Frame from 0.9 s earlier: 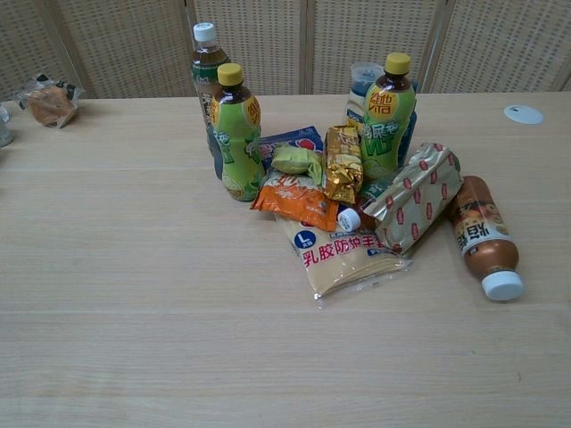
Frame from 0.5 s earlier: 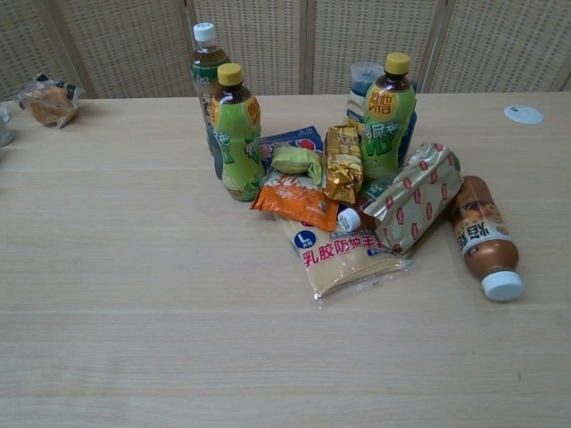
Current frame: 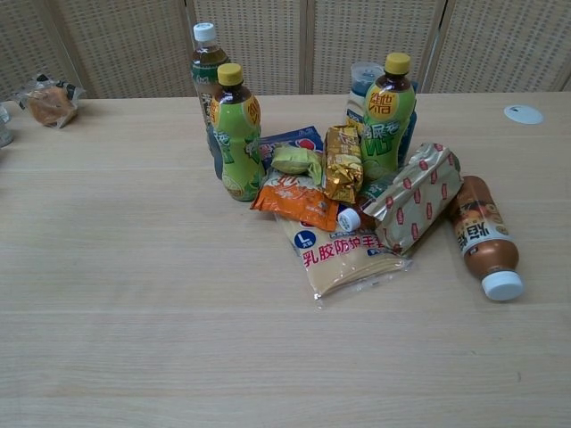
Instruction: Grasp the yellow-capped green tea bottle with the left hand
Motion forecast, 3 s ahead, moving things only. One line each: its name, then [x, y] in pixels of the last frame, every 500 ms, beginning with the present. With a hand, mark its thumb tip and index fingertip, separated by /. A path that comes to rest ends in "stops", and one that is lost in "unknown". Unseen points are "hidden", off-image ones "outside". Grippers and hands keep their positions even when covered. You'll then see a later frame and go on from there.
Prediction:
yellow-capped green tea bottle: [237, 136] [237, 136] [237, 136] [238, 136] [241, 136] [242, 130] [239, 71]
left robot hand: outside [99, 108]/[90, 0] [196, 117]/[180, 25] [233, 142]/[214, 60] [257, 138]/[235, 67] [269, 126]/[244, 64] outside

